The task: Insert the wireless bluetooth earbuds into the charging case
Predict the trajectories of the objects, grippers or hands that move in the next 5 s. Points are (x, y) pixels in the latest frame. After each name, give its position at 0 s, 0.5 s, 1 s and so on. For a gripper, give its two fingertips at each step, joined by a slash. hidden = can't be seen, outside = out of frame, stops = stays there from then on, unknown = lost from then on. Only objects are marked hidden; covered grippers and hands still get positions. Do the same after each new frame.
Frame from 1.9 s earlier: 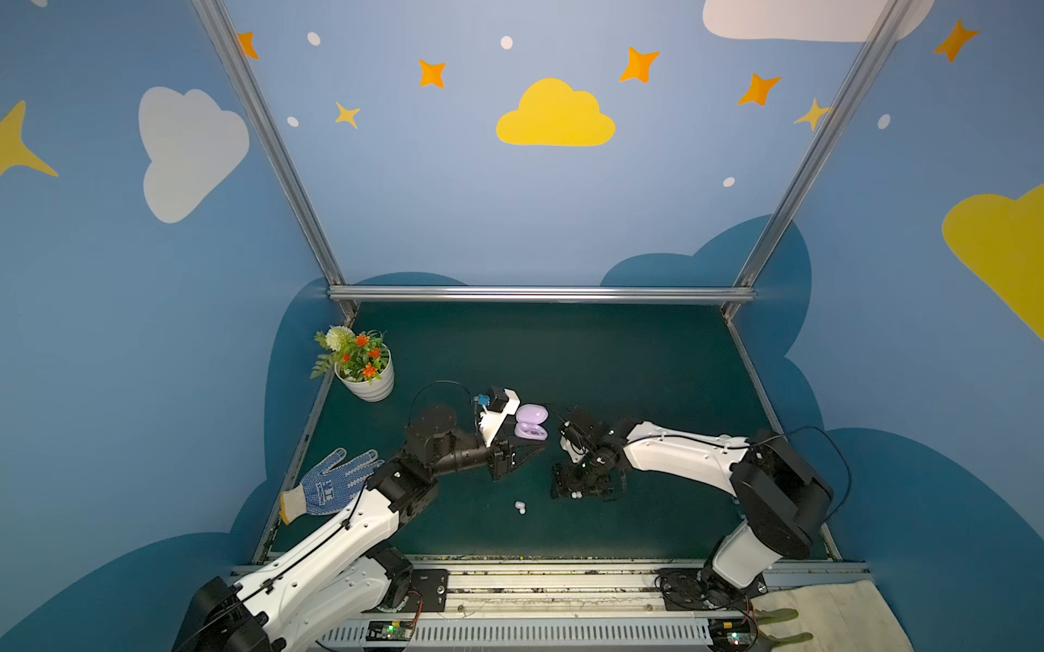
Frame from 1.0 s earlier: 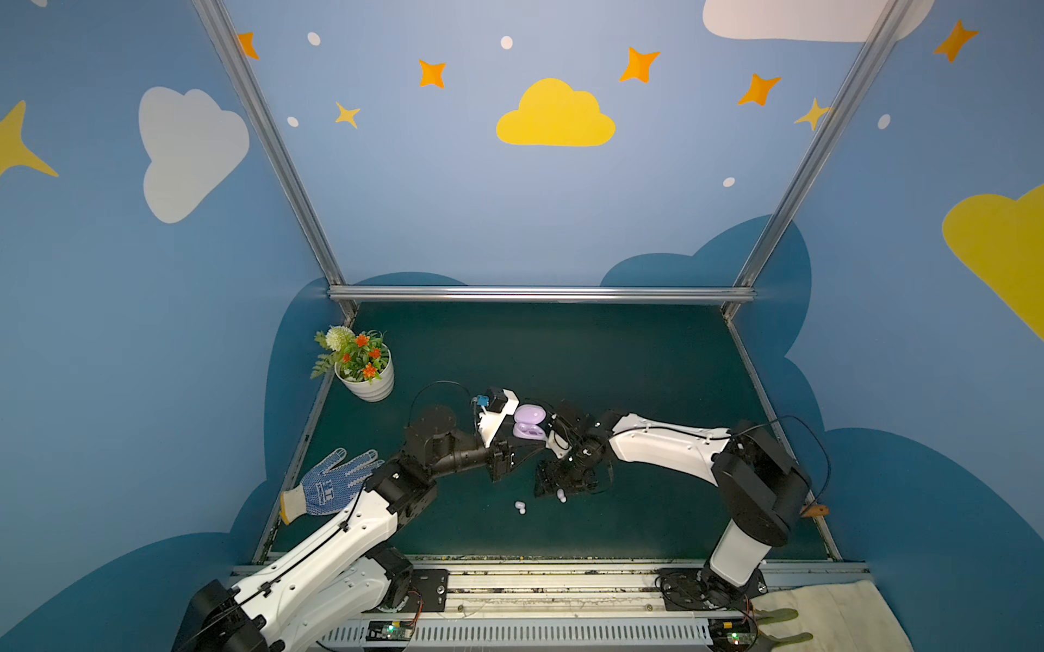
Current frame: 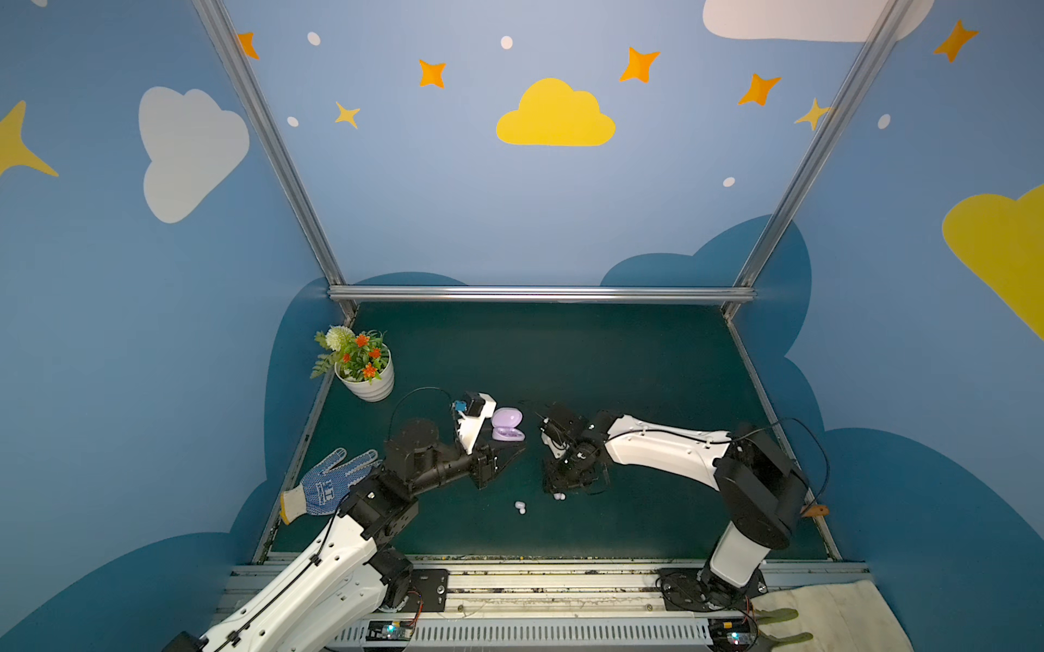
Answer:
purple charging case: (507, 424) (500, 427) (496, 429) (496, 429) (498, 429) (514, 426) (546, 410) (564, 410) (579, 412) (592, 413) (592, 412)
left gripper: (525, 447)/(516, 435) (519, 450)/(509, 438) (515, 452)/(506, 440) (514, 452)/(506, 440) (517, 452)/(508, 440) (530, 449)/(521, 437) (559, 434)/(551, 421) (575, 434)/(567, 420) (589, 437)/(581, 421) (600, 438)/(592, 422) (600, 437)/(592, 422)
right gripper: (546, 491)/(566, 489) (549, 494)/(566, 492) (551, 497)/(564, 496) (551, 500)/(560, 498) (556, 495)/(562, 493) (577, 463)/(581, 461) (598, 424)/(598, 420) (599, 418)/(599, 413) stops

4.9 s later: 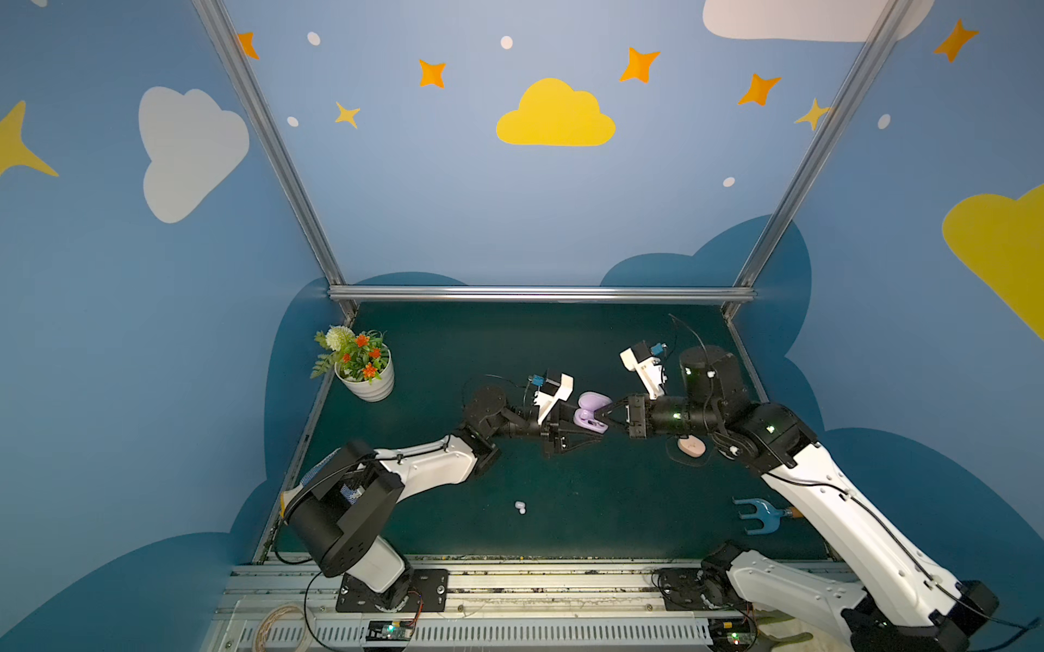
purple charging case: (592, 412) (590, 411) (576, 398) (561, 386) (546, 373) (528, 364) (510, 354) (502, 350) stops
left gripper: (600, 437)/(592, 422) (600, 437)/(592, 421) (587, 423)/(579, 408) (574, 409)/(565, 396) (561, 394)/(551, 383) (543, 383)/(533, 373) (524, 371)/(515, 363) (517, 367)/(507, 359) stops
right gripper: (595, 416)/(595, 411) (587, 417)/(587, 412) (582, 434)/(582, 428) (577, 451)/(577, 444) (573, 468)/(573, 460) (545, 488)/(554, 481) (518, 509)/(536, 502) (509, 517)/(530, 509) (513, 517)/(533, 507) (528, 514)/(545, 503) (533, 505)/(550, 497)

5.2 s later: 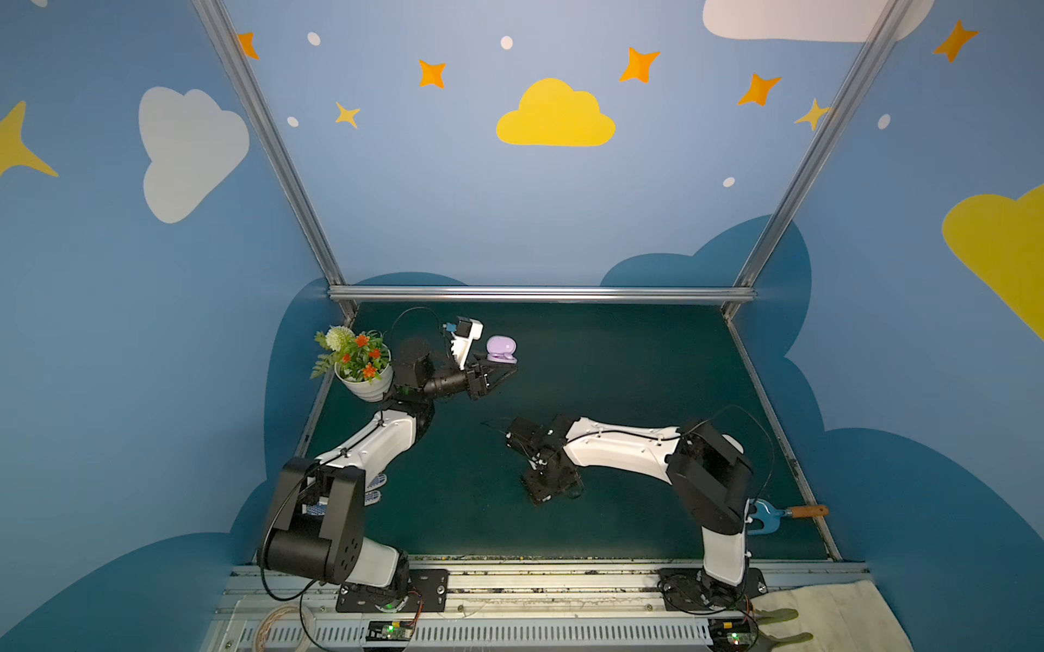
purple charging case: (501, 350) (501, 350) (501, 350) (501, 350) (501, 350) (501, 350) (501, 350) (501, 350) (504, 354) (522, 366) (551, 384)
left gripper: (516, 367)/(507, 359) (516, 367)/(507, 359) (516, 367)/(507, 359) (516, 367)/(507, 359) (516, 367)/(507, 359) (516, 367)/(507, 359) (516, 367)/(507, 359) (516, 367)/(507, 359) (519, 371)/(510, 362) (536, 386)/(526, 376) (562, 407)/(554, 395)
right gripper: (533, 500)/(551, 496) (525, 505)/(546, 499) (525, 508)/(546, 500) (526, 510)/(547, 500) (528, 507)/(548, 498) (529, 505)/(546, 498) (531, 505)/(542, 501) (532, 505)/(539, 502) (545, 493)/(551, 490) (571, 453)/(574, 450) (583, 403)/(583, 398)

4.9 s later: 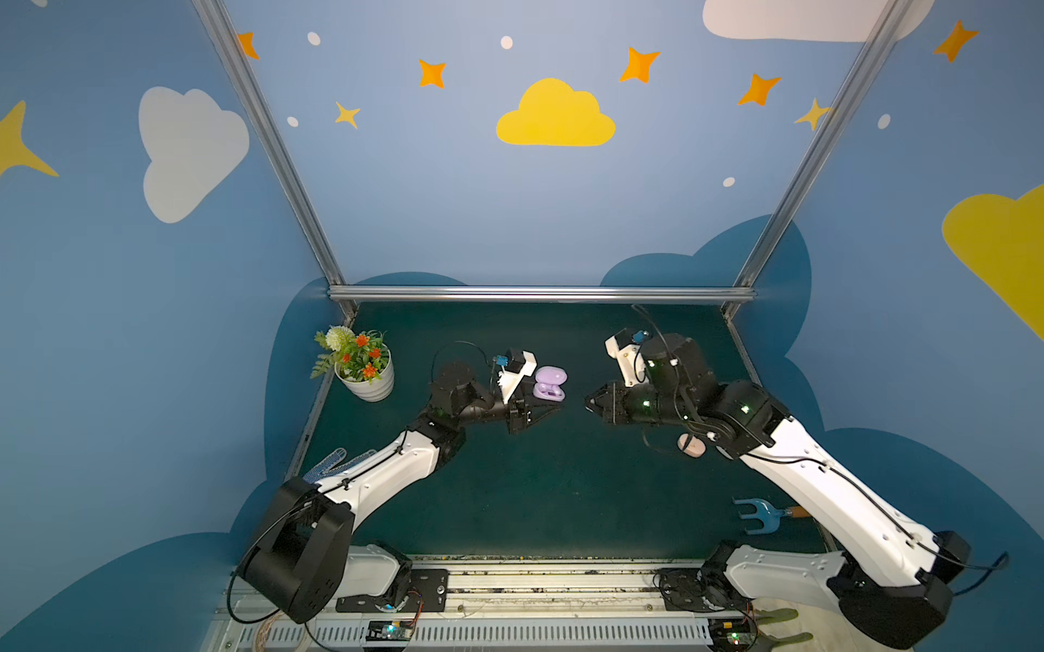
purple charging case: (550, 383) (559, 390) (561, 388) (560, 387) (558, 387) (558, 388) (559, 389) (559, 391) (558, 398) (560, 406) (561, 409)
left gripper: (561, 406)/(553, 394) (571, 412)/(563, 399) (571, 411)/(563, 398) (571, 410)/(562, 398) (570, 410)/(561, 399) (569, 411)/(561, 399) (571, 412)/(561, 399) (571, 412)/(561, 400) (571, 415)/(561, 402) (573, 421)/(563, 408) (574, 424)/(564, 411)
right gripper: (586, 406)/(586, 401) (564, 385)/(564, 380) (551, 385)/(551, 380) (548, 387)/(548, 382) (546, 389)/(546, 384) (546, 390)/(546, 385) (562, 384)/(562, 379) (559, 376)/(560, 370) (556, 391)/(558, 382) (557, 403)/(559, 390) (557, 412)/(558, 394)

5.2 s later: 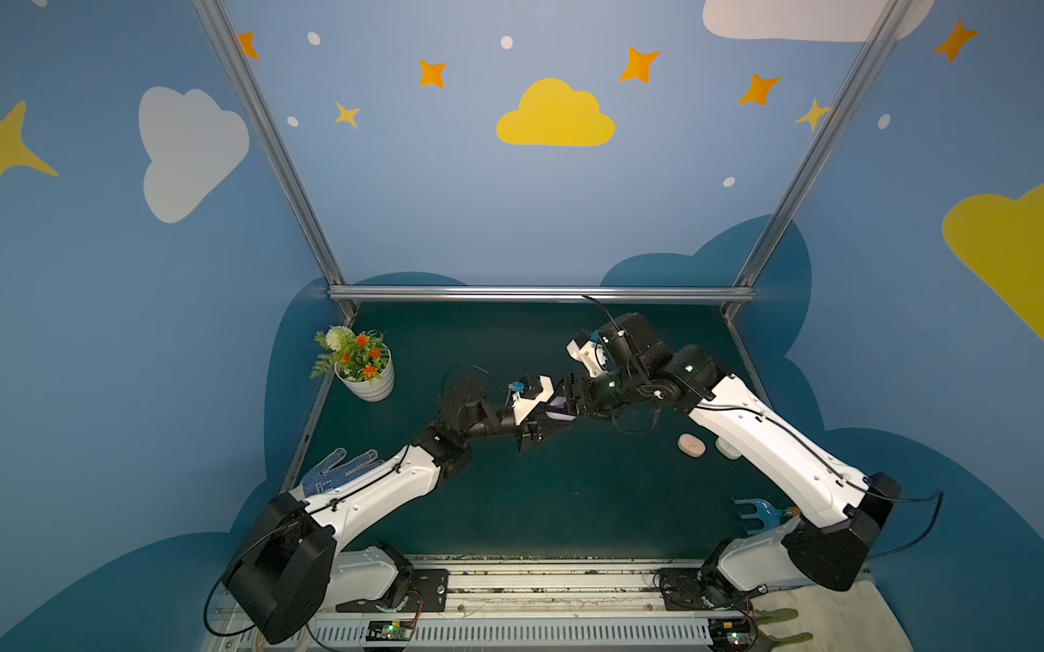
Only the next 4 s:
purple charging case: (561, 409) (579, 413) (650, 440) (679, 464) (682, 469) stops
left gripper: (574, 424)/(564, 411) (577, 433)/(559, 426) (564, 426)/(544, 426) (557, 419)/(535, 423) (529, 415)/(512, 412) (495, 411)/(485, 399) (460, 408)/(459, 386) (447, 417)/(446, 391) (445, 418)/(443, 392)
right gripper: (556, 416)/(558, 396) (573, 420)/(573, 403) (644, 444)/(646, 429) (671, 463)/(680, 452) (670, 451)/(678, 438) (665, 433)/(672, 415) (660, 414)/(665, 393) stops

